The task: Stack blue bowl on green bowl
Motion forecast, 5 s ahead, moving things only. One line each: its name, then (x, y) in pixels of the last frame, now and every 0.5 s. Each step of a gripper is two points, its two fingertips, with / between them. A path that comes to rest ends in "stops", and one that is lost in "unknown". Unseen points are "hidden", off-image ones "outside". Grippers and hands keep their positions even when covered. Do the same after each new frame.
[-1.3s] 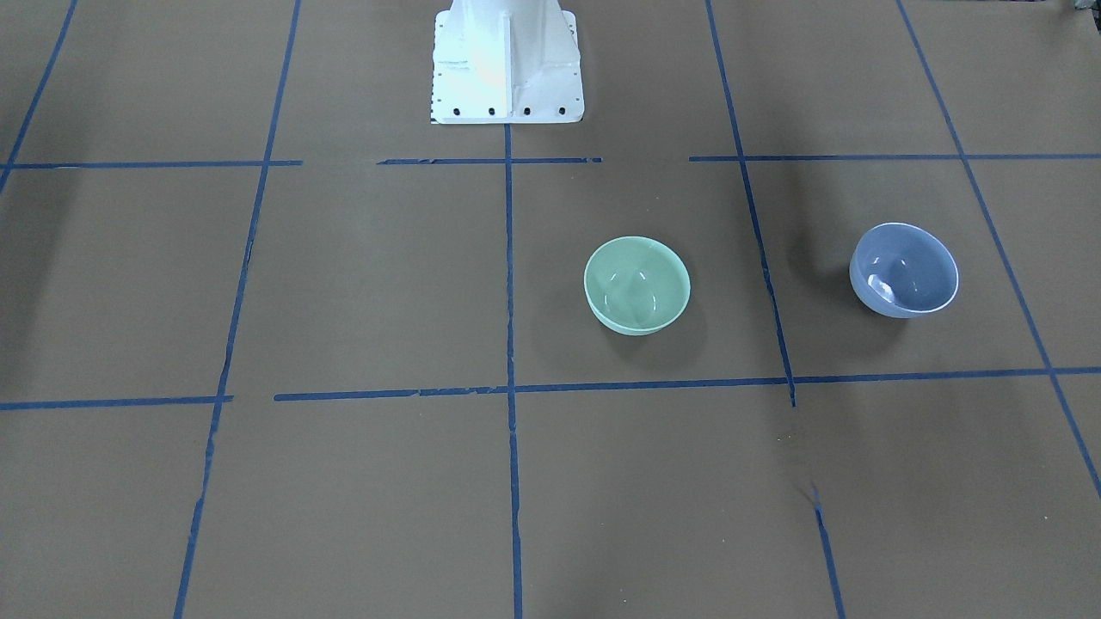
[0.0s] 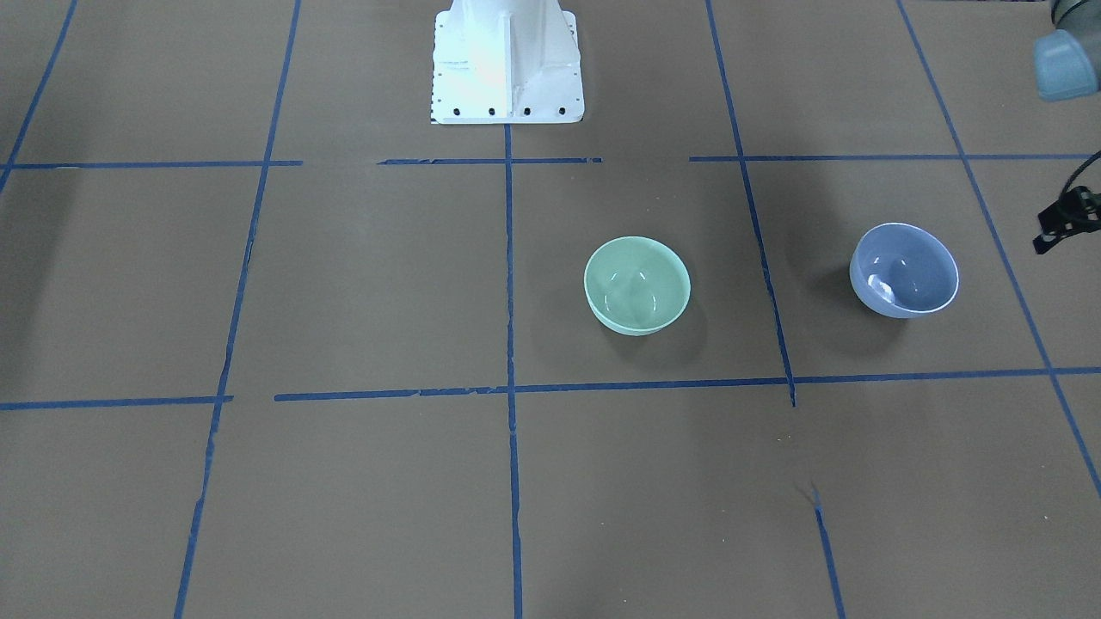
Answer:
blue bowl: (903, 270) (903, 270) (903, 270) (907, 267) (925, 252) (943, 237) (951, 225) (843, 238) (735, 252) (653, 263) (646, 270)
robot's left gripper: outside/(1039, 247) (1012, 268)/(951, 271) (981, 268)/(925, 272) (964, 270)/(924, 272) (936, 262)/(933, 262) (993, 231)/(989, 231) (1004, 217)/(1000, 217) (828, 227)/(825, 228) (723, 248)/(720, 249) (696, 252)/(693, 252) (690, 249)/(688, 250)

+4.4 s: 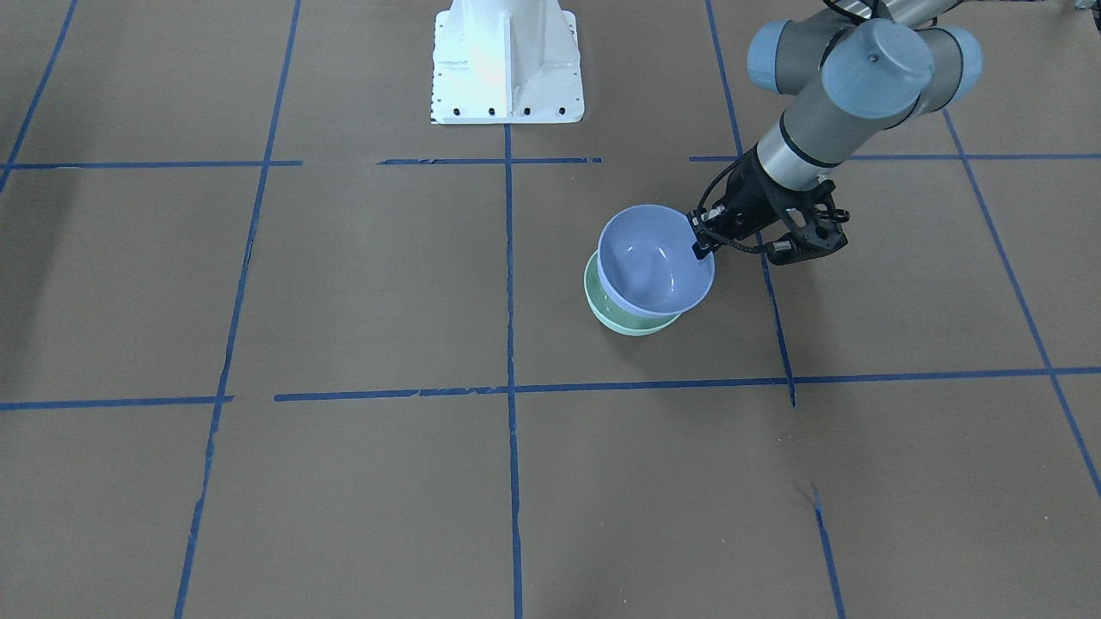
blue bowl: (655, 261) (648, 268) (640, 275) stops
robot's left gripper: (700, 252)/(697, 253) (691, 249)/(688, 250) (696, 254)/(685, 256) (724, 252)/(672, 259) (823, 271)/(761, 271) (1057, 272)/(977, 271) outside outside outside stops

